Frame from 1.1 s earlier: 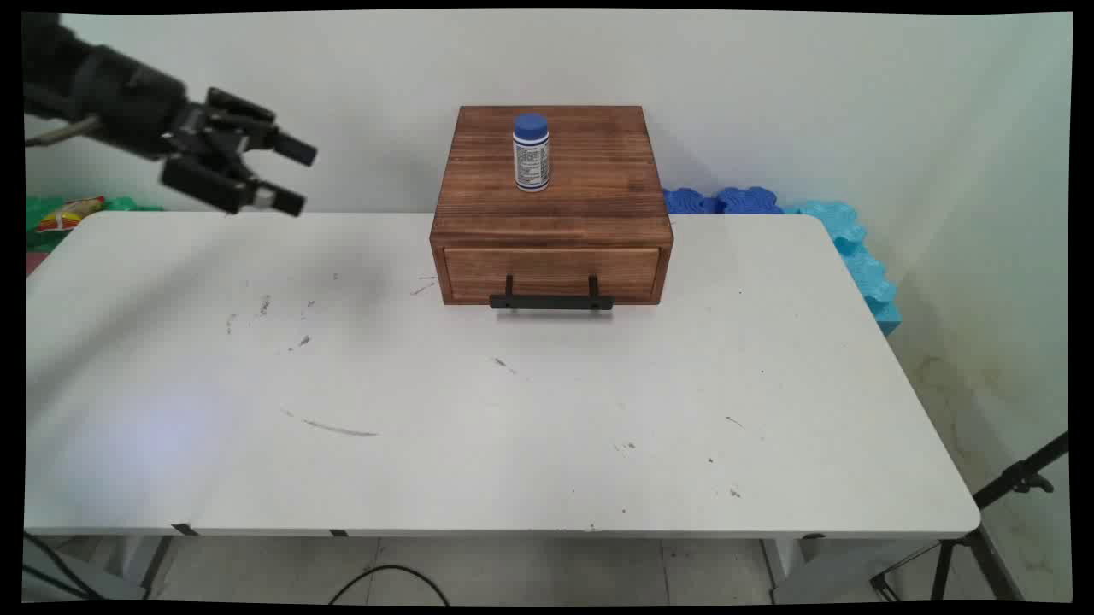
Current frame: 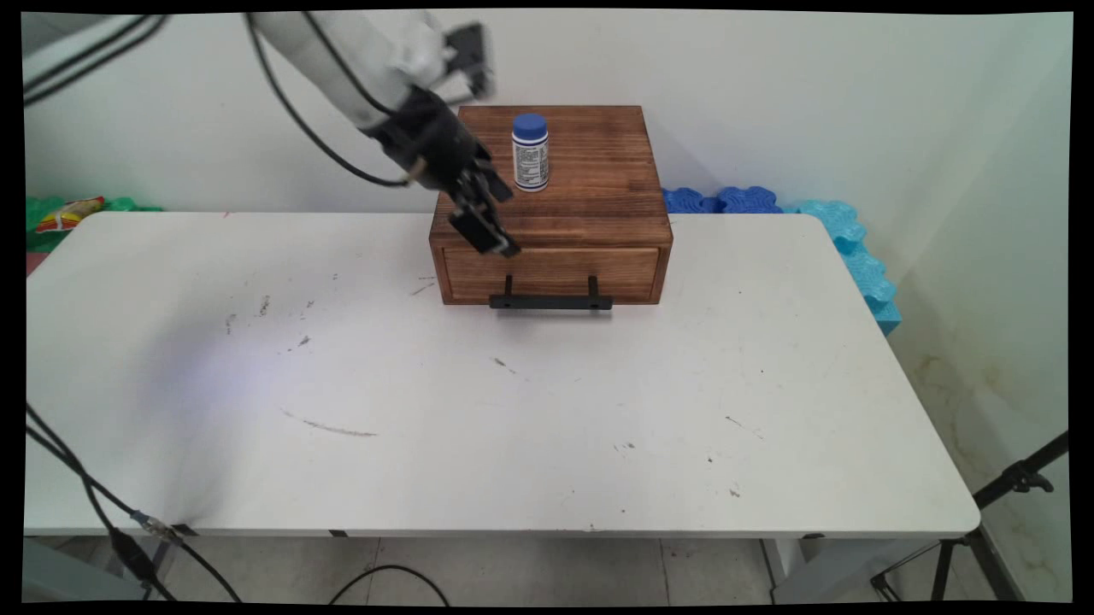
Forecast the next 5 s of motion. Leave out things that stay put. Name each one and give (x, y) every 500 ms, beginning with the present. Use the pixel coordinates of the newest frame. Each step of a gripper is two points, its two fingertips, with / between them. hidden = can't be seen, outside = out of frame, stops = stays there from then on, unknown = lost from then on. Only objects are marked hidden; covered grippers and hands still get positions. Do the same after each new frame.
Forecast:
wooden drawer with black handle: (550, 222) (550, 222) (550, 222) (550, 222) (550, 222) (550, 228) (550, 234) (551, 251) (552, 270) (552, 289) (552, 307)
blue snack packet: hidden hidden hidden hidden hidden hidden hidden hidden (564, 249) (564, 269) (565, 285)
black and orange snack packet: hidden hidden hidden hidden hidden hidden hidden hidden (562, 275) (564, 296) (565, 315)
black robot gripper: (509, 195)/(516, 251) (534, 238)/(533, 291) (538, 266)/(535, 321) (542, 286)/(540, 339) (557, 294)/(558, 346) (564, 306)/(567, 360) (569, 318)/(574, 376) (565, 343)/(569, 403) (559, 369)/(559, 432) (555, 397)/(555, 464) (554, 425)/(555, 496)

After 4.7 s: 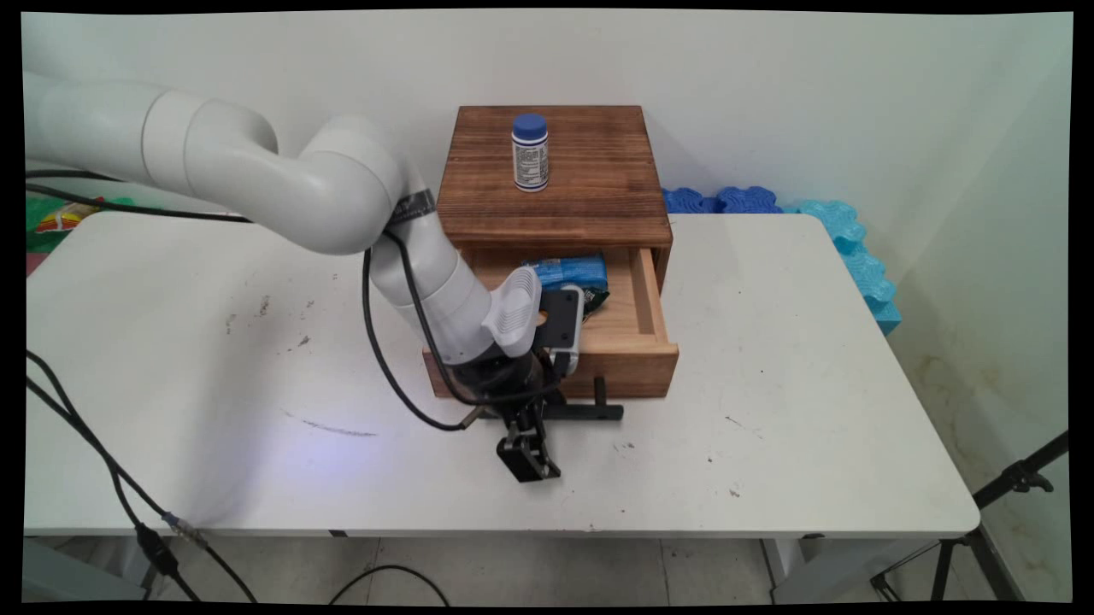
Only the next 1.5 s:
wooden drawer with black handle: (552, 296) (552, 312) (554, 329) (554, 345)
blue snack packet: (564, 275) (566, 290) (566, 306) (566, 319)
black and orange snack packet: (564, 302) (566, 321) (566, 337) (568, 354)
black robot gripper: (554, 407)/(554, 475) (554, 434)/(556, 506) (554, 458)/(557, 533) (552, 480)/(556, 560)

